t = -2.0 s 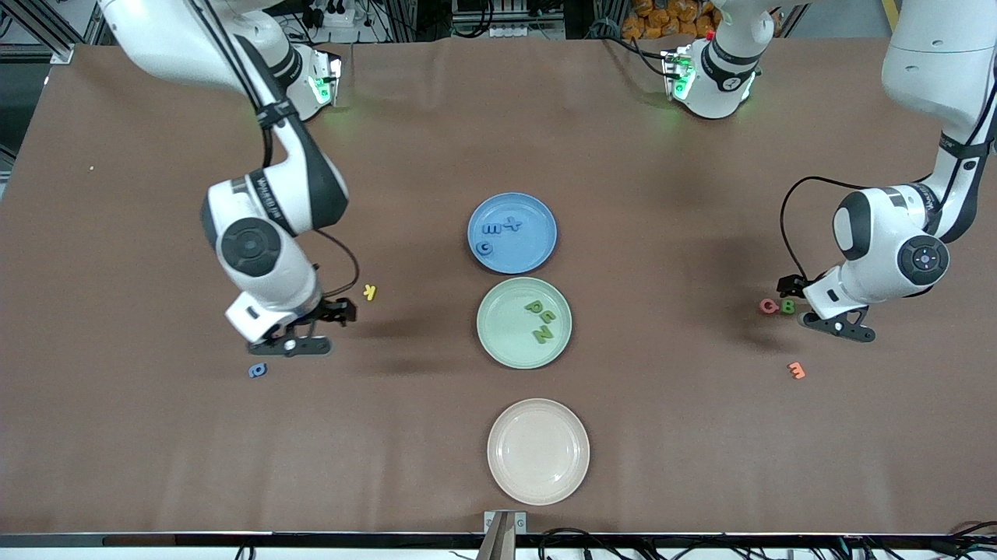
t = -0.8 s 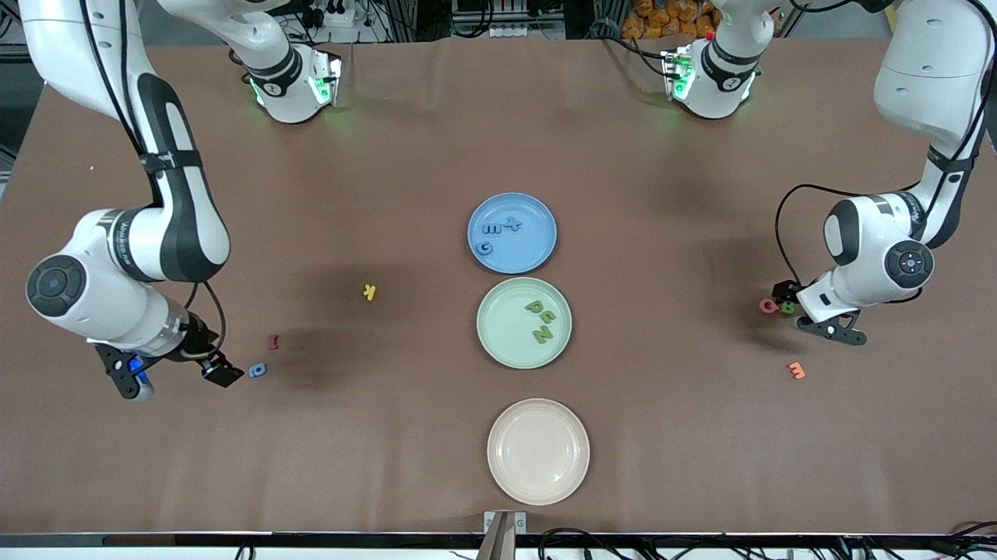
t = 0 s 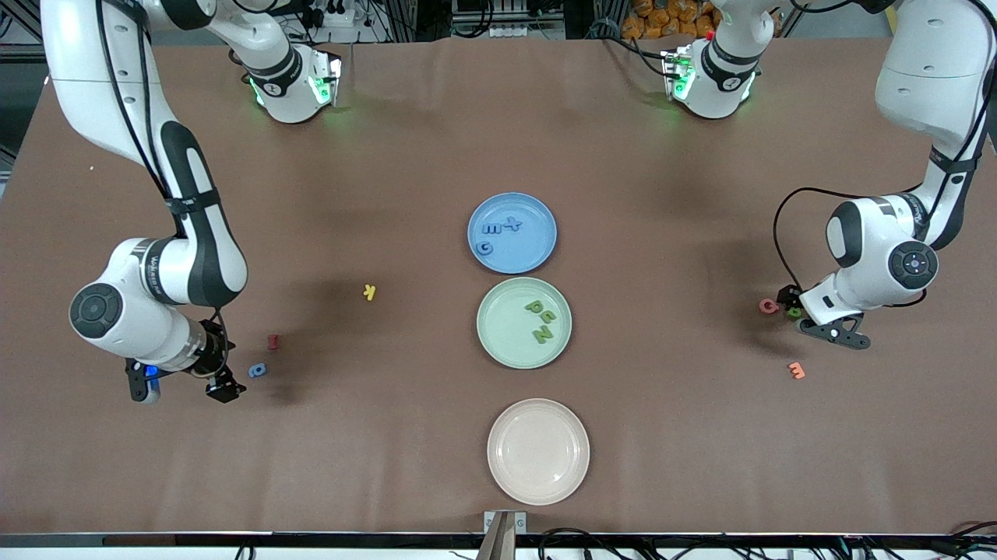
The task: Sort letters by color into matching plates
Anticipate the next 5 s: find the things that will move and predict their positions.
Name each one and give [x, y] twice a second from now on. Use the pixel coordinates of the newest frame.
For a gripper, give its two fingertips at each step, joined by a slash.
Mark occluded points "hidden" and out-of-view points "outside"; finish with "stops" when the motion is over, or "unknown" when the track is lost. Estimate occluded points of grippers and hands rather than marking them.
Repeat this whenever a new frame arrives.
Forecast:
green letter B: [793, 313] [803, 318] hidden hidden hidden hidden hidden hidden [523, 327] stops
blue letter g: [257, 370] [257, 370] [257, 370] [257, 370] [258, 371] [259, 371] [260, 372] [262, 372] [267, 372] [275, 370] [287, 366]
robot's left gripper: [787, 308]/[815, 316] [799, 313]/[812, 317] [788, 322]/[800, 325] [731, 338]/[743, 343] [644, 335]/[657, 340] [576, 321]/[588, 324] [531, 320]/[543, 321] [515, 323]/[547, 325] [564, 344]/[610, 347] [674, 341]/[724, 352] [766, 304]/[820, 312]
robot's right gripper: [231, 349]/[241, 389] [237, 352]/[246, 391] [242, 353]/[251, 390] [248, 357]/[255, 388] [252, 364]/[257, 384] [255, 369]/[258, 381] [255, 370]/[260, 381] [256, 370]/[262, 380] [260, 371]/[267, 380] [266, 372]/[275, 380] [270, 366]/[279, 373]

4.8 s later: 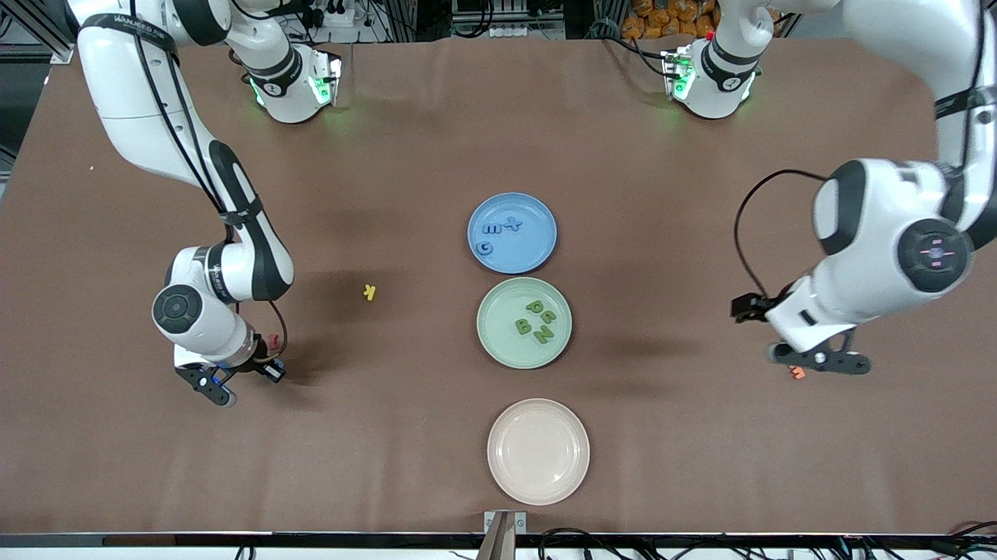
blue letter g: [277, 369] [302, 363] [332, 355] hidden hidden hidden hidden hidden [500, 257] stops
robot's left gripper: [738, 320]/[790, 328] [799, 283]/[857, 293] [848, 232]/[910, 245] [870, 198]/[938, 212] [870, 194]/[942, 206] [861, 187]/[930, 187] [862, 190]/[932, 190] [873, 192]/[943, 194] [868, 199]/[937, 201] [868, 212]/[935, 213] [864, 212]/[932, 214]
robot's right gripper: [269, 368]/[277, 375] [277, 365]/[287, 370] [315, 358]/[326, 362] [382, 333]/[394, 334] [454, 288]/[466, 286] [486, 252]/[498, 249] [476, 250]/[509, 245] [438, 270]/[481, 265] [355, 317]/[401, 316] [246, 355]/[296, 357] [158, 373]/[214, 375]

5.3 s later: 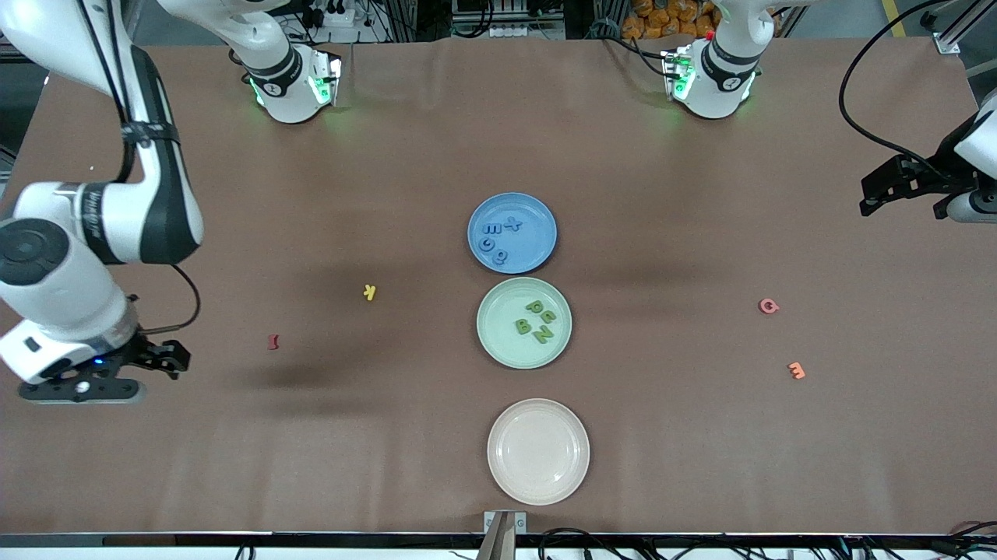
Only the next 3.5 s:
robot's left gripper: [864, 212]/[932, 214] [862, 212]/[929, 214] [816, 210]/[882, 211] [832, 212]/[897, 211] [857, 209]/[923, 205] [847, 208]/[913, 205] stops
robot's right gripper: [111, 374]/[174, 375] [67, 324]/[133, 326] [45, 263]/[111, 268] [49, 242]/[114, 249] [48, 205]/[113, 210] [53, 205]/[117, 211] [56, 210]/[121, 215] [68, 215]/[135, 211]

